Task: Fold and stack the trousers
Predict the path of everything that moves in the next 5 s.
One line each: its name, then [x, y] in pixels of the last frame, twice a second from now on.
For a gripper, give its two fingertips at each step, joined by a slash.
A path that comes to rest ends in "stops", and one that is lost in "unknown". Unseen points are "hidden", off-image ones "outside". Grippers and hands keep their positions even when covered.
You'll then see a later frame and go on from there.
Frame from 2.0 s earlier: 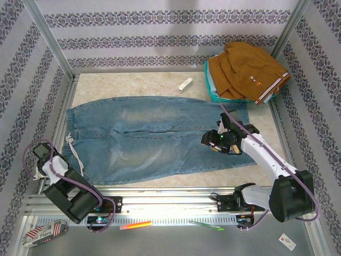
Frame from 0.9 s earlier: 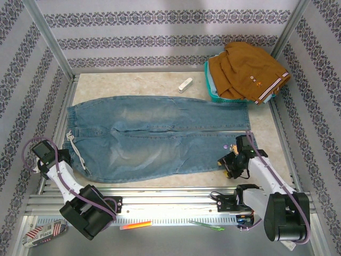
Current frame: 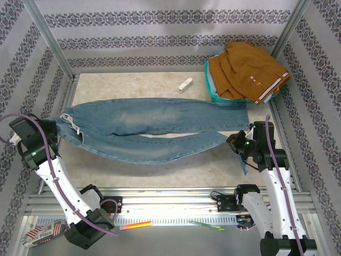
blue denim trousers: [149, 129] [149, 134] [148, 131] [141, 129] [139, 129] [141, 130] [142, 130] [142, 130] [141, 126] [139, 123] [138, 123]
robot's left gripper: [50, 126]/[50, 126] [45, 126]/[45, 126] [44, 116]/[44, 116] [45, 110]/[45, 109] [49, 111]/[49, 111] [51, 119]/[51, 119] [54, 125]/[54, 124] [54, 124]/[54, 124] [48, 118]/[48, 118] [45, 106]/[45, 106] [52, 104]/[54, 96]
robot's right gripper: [227, 140]/[227, 140] [232, 151]/[232, 151] [227, 125]/[227, 125] [224, 99]/[224, 99] [208, 108]/[214, 112] [196, 107]/[201, 115] [187, 109]/[190, 114] [188, 111]/[188, 111] [194, 97]/[194, 97] [197, 94]/[197, 94] [192, 91]/[196, 96]

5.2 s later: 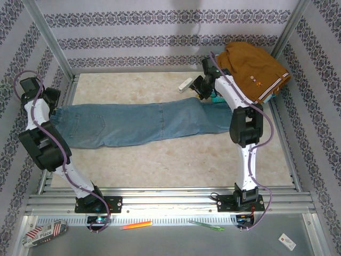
blue denim trousers: [137, 123] [137, 123] [137, 128] [137, 131] stops
robot's left gripper: [54, 107]/[57, 95] [113, 118]/[120, 111] [113, 137]/[119, 129] [107, 142]/[113, 134] [112, 137]/[117, 129] [113, 138]/[119, 130] [114, 134]/[120, 126] [131, 121]/[138, 114] [133, 133]/[140, 126] [123, 130]/[131, 123] [125, 138]/[133, 131]
robot's right gripper: [192, 90]/[197, 95] [212, 115]/[212, 116] [222, 136]/[222, 136] [228, 141]/[231, 144] [235, 120]/[241, 124] [235, 129]/[235, 129] [246, 125]/[246, 125] [229, 122]/[235, 125] [204, 130]/[209, 133] [220, 117]/[228, 123] [235, 126]/[245, 134]

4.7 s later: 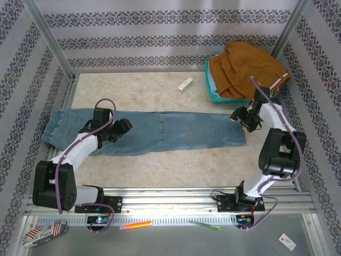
blue denim trousers: [139, 132] [139, 132] [141, 131] [140, 131] [135, 132] [131, 132] [126, 132] [126, 132] [126, 132] [126, 132] [158, 133]
robot's left gripper: [122, 133]/[130, 126] [126, 137]/[134, 130] [127, 136]/[134, 129] [128, 129]/[137, 124] [124, 133]/[134, 127] [121, 137]/[131, 131] [122, 142]/[131, 135] [120, 137]/[129, 131] [131, 131]/[140, 126] [123, 129]/[134, 123] [121, 124]/[131, 119]
robot's right gripper: [232, 120]/[242, 127] [235, 128]/[244, 134] [241, 129]/[241, 129] [251, 121]/[251, 121] [193, 113]/[193, 113] [153, 120]/[153, 120] [139, 122]/[144, 124] [157, 112]/[166, 117] [189, 126]/[199, 131] [190, 135]/[190, 135] [227, 134]/[227, 134]

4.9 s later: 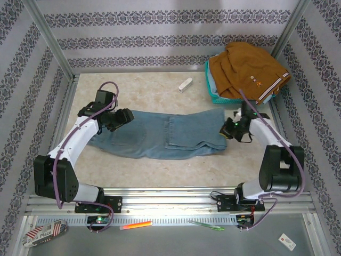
blue denim trousers: [154, 134] [173, 132] [178, 131] [181, 136] [171, 139] [166, 141] [164, 141] [164, 141] [164, 141] [164, 144] [164, 145]
robot's left gripper: [121, 124]/[131, 119] [114, 126]/[125, 121] [113, 139]/[122, 135] [126, 154]/[136, 150] [122, 156]/[126, 153] [130, 158]/[130, 158] [125, 159]/[131, 156] [117, 141]/[124, 138] [136, 134]/[138, 133] [131, 153]/[133, 152] [125, 134]/[134, 131]
robot's right gripper: [220, 133]/[220, 134] [235, 125]/[235, 125] [240, 120]/[240, 120] [225, 107]/[225, 107] [177, 117]/[177, 117] [146, 130]/[146, 130] [130, 141]/[137, 142] [168, 124]/[169, 125] [195, 151]/[195, 151] [193, 154]/[193, 154] [158, 146]/[158, 146]

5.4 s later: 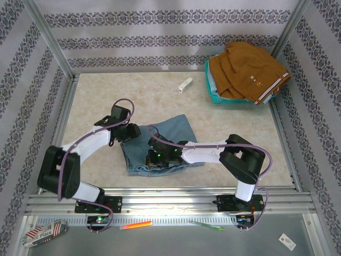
blue denim trousers: [161, 148] [161, 148] [160, 150] [159, 151] [159, 151] [154, 146] [145, 136] [144, 136] [143, 135] [152, 127] [157, 124]
robot's left gripper: [131, 136]/[138, 133] [127, 135]/[133, 130] [125, 136]/[131, 132] [123, 135]/[129, 131] [134, 159]/[141, 156] [129, 155]/[136, 150] [113, 128]/[119, 121] [122, 129]/[132, 124] [130, 158]/[139, 155] [129, 138]/[137, 135] [119, 129]/[129, 126]
robot's right gripper: [147, 164]/[148, 164] [150, 162]/[150, 162] [135, 162]/[135, 162] [137, 164]/[137, 164] [177, 153]/[177, 153] [177, 153]/[177, 153] [157, 149]/[158, 150] [177, 136]/[182, 139] [169, 144]/[174, 146] [163, 152]/[165, 153] [151, 155]/[156, 155]

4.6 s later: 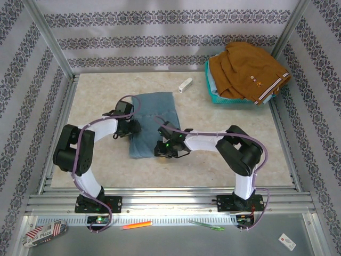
blue denim trousers: [154, 125] [158, 124] [158, 124] [158, 124] [157, 122] [158, 119] [159, 118] [159, 118] [159, 116] [157, 115] [155, 117]
robot's left gripper: [128, 132]/[137, 130] [121, 140]/[130, 137] [131, 154]/[138, 150] [135, 151]/[136, 151] [134, 149]/[135, 149] [128, 155]/[130, 154] [139, 159]/[147, 158] [143, 152]/[146, 152] [145, 145]/[145, 145] [141, 145]/[141, 145] [124, 149]/[134, 150]
robot's right gripper: [157, 155]/[159, 156] [150, 149]/[155, 150] [161, 143]/[166, 144] [165, 143]/[168, 144] [169, 140]/[170, 140] [175, 132]/[176, 132] [176, 131]/[176, 131] [173, 134]/[174, 134] [172, 138]/[172, 138] [174, 135]/[174, 135] [176, 132]/[176, 132]

